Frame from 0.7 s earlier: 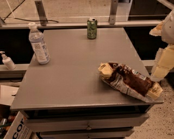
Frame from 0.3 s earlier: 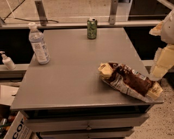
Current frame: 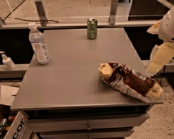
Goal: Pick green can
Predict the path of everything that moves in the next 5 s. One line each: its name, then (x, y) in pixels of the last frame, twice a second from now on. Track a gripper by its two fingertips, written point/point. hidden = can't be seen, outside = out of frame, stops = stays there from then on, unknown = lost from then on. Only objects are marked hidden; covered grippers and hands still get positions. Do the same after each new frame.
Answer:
brown chip bag: (130, 81) (130, 81) (130, 81) (130, 81) (130, 81) (130, 81) (130, 81) (130, 81) (128, 80) (124, 76) (118, 71)
robot gripper: (149, 74)/(148, 62) (140, 64)/(140, 55) (132, 58)/(133, 51) (125, 54)/(126, 48) (118, 50)/(120, 45) (111, 46)/(113, 41) (104, 42)/(106, 37) (98, 38)/(100, 34) (93, 36)/(95, 31) (90, 34)/(92, 30) (86, 34)/(89, 29)

